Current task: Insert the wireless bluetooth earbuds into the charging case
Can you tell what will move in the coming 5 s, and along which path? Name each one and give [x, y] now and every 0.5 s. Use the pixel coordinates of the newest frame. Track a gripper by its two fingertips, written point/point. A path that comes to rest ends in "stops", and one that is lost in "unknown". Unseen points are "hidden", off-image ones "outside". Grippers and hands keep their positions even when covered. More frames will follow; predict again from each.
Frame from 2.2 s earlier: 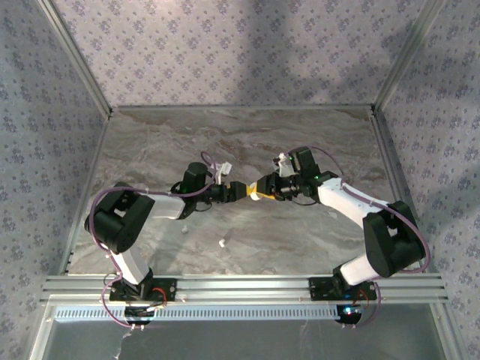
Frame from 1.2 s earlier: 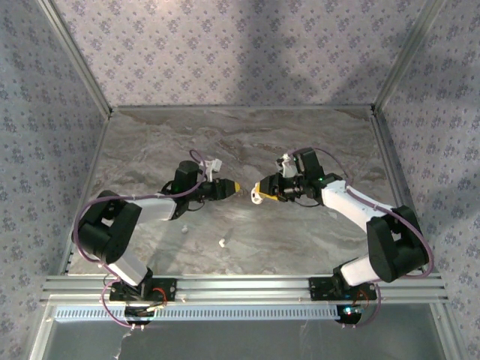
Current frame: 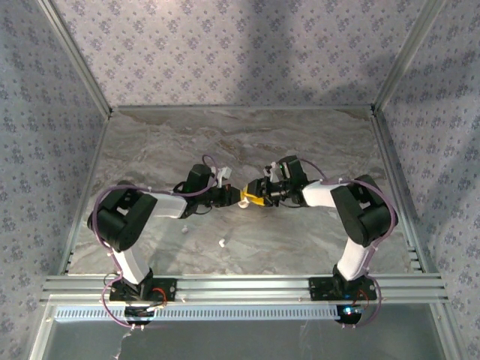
robot's left gripper: [244, 197]/[244, 197] [245, 198]/[246, 198] [246, 197]/[247, 197] [223, 184]/[233, 184] [204, 181]/[222, 181] [204, 184]/[223, 183] [204, 185]/[223, 184] [204, 185]/[223, 184] [204, 185]/[223, 184] [198, 179]/[218, 183] [188, 183]/[210, 184]
robot's right gripper: [244, 193]/[249, 198] [244, 193]/[252, 202] [247, 193]/[260, 203] [249, 199]/[269, 205] [246, 207]/[271, 206] [246, 207]/[271, 204] [258, 209]/[283, 205] [262, 203]/[287, 200] [261, 199]/[286, 196] [267, 204]/[293, 202] [258, 215]/[281, 212]

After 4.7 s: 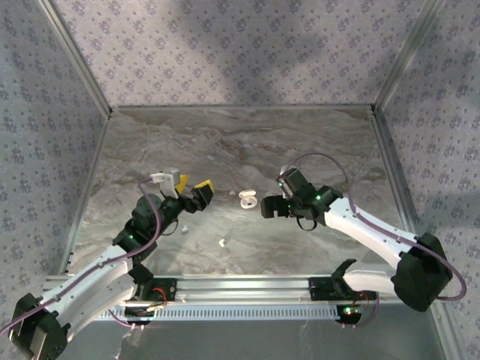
robot's left gripper: [188, 177]/[210, 182] [183, 188]/[203, 181] [180, 189]/[197, 178] [180, 187]/[196, 177] [180, 187]/[197, 177] [181, 186]/[197, 176] [182, 187]/[198, 177] [178, 186]/[194, 176] [169, 191]/[183, 178] stops
robot's right gripper: [266, 208]/[292, 206] [248, 226]/[270, 221] [219, 239]/[242, 228] [217, 249]/[239, 233] [223, 246]/[244, 231] [230, 240]/[251, 227] [232, 233]/[255, 221] [223, 231]/[234, 224] [219, 238]/[226, 232] stops

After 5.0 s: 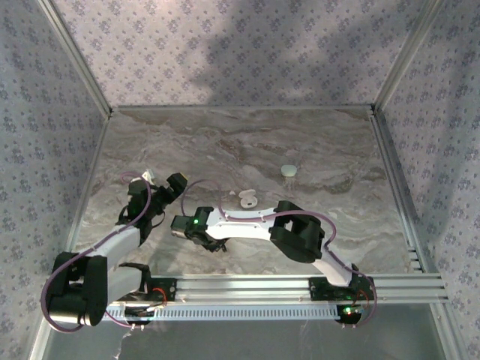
robot's left gripper: [170, 191]/[183, 177] [170, 191]/[184, 177] [171, 191]/[184, 177] [183, 192]/[198, 181] [209, 189]/[226, 187] [218, 191]/[236, 192] [207, 185]/[225, 184] [205, 184]/[223, 183] stops
robot's right gripper: [221, 239]/[226, 233] [223, 239]/[227, 233] [226, 236]/[229, 232] [236, 227]/[241, 224] [257, 216]/[263, 216] [267, 215]/[275, 214] [252, 233]/[262, 229] [243, 241]/[255, 234] [240, 235]/[253, 228] [244, 229]/[258, 223] [245, 236]/[260, 230]

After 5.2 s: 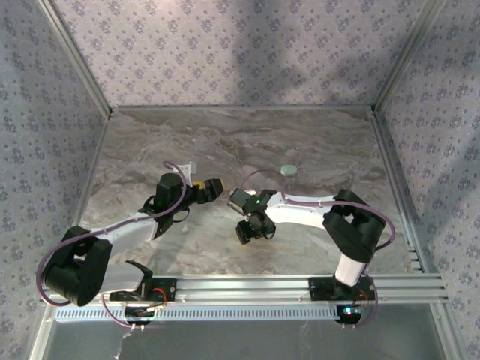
robot's left gripper: [204, 184]/[222, 182] [204, 185]/[222, 182] [204, 185]/[221, 183] [221, 191]/[240, 198] stops
robot's right gripper: [246, 238]/[261, 232] [242, 242]/[258, 236] [239, 239]/[255, 233] [262, 225]/[274, 225] [257, 227]/[265, 227] [252, 230]/[259, 230] [252, 227]/[260, 227] [251, 228]/[259, 227] [254, 228]/[261, 227] stops

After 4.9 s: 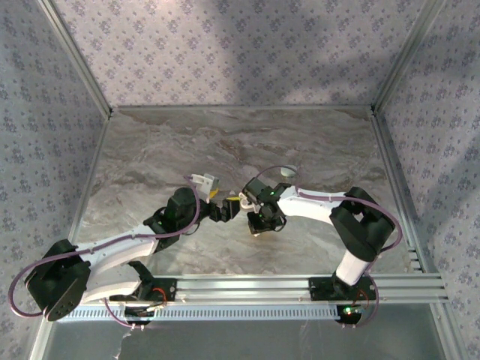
robot's left gripper: [219, 190]/[239, 199] [220, 189]/[240, 198] [241, 196]/[260, 208] [239, 196]/[259, 211] [190, 182]/[211, 181] [187, 184]/[207, 181] [187, 184]/[206, 180] [185, 186]/[205, 181] [184, 187]/[204, 183] [183, 188]/[203, 183] [180, 189]/[201, 184]
robot's right gripper: [255, 230]/[260, 229] [267, 223]/[271, 222] [296, 209]/[300, 209] [300, 205]/[305, 205] [275, 196]/[279, 194] [262, 195]/[266, 193] [256, 194]/[259, 192] [254, 194]/[257, 192] [254, 195]/[257, 193] stops

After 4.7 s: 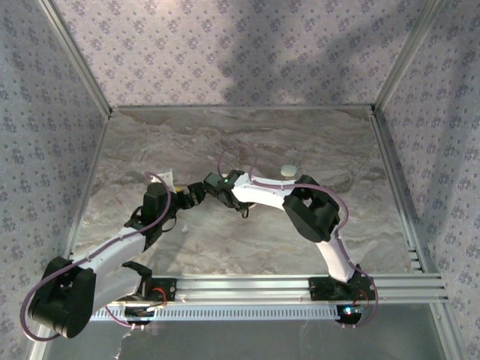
robot's left gripper: [182, 189]/[202, 184] [180, 190]/[200, 185] [180, 190]/[200, 185] [182, 186]/[202, 182] [191, 188]/[211, 187] [223, 191]/[243, 202] [229, 191]/[250, 204] [199, 200]/[224, 200] [170, 227]/[191, 215] [175, 233]/[195, 219] [177, 227]/[197, 214]
robot's right gripper: [252, 197]/[255, 195] [251, 198]/[255, 196] [250, 200]/[255, 196] [243, 200]/[250, 195] [255, 200]/[270, 195] [287, 199]/[313, 204] [292, 202]/[315, 209] [273, 209]/[295, 214] [260, 216]/[284, 213] [257, 221]/[277, 214] [256, 220]/[276, 213]

